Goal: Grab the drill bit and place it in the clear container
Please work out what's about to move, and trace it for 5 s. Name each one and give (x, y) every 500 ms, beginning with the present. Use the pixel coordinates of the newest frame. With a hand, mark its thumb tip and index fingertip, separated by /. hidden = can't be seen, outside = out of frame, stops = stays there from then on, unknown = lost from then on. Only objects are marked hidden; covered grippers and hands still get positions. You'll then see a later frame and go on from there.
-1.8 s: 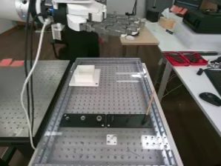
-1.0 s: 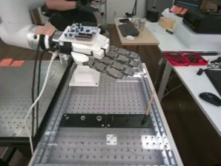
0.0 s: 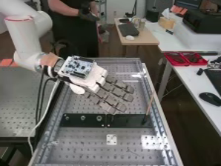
five-fingered robot hand: (110, 93)/(133, 91) (114, 102)/(130, 100) (119, 108)/(131, 106) (124, 111)/(133, 109) (127, 114)/(136, 112) (128, 116)/(133, 116) (128, 116)/(136, 116) (129, 117)/(138, 117) stops

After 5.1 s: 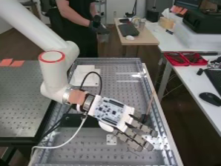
five-fingered robot hand: (130, 118)/(139, 117) (129, 118)/(134, 118) (129, 118)/(133, 119) (129, 118)/(132, 119) (129, 118)/(133, 119) (130, 119)/(135, 119) (130, 118)/(136, 118) (131, 112)/(137, 112) (133, 107)/(138, 106) (135, 92)/(140, 90) (136, 73)/(142, 71)

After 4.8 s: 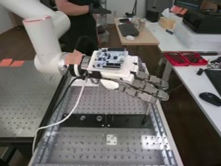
five-fingered robot hand: (136, 79)/(142, 77) (135, 64)/(140, 62) (133, 54)/(138, 51) (131, 59)/(136, 57) (129, 64)/(134, 62) (127, 69)/(133, 67) (127, 72)/(136, 67) (126, 68)/(142, 59) (125, 59)/(145, 48) (122, 50)/(144, 38) (120, 41)/(143, 28)

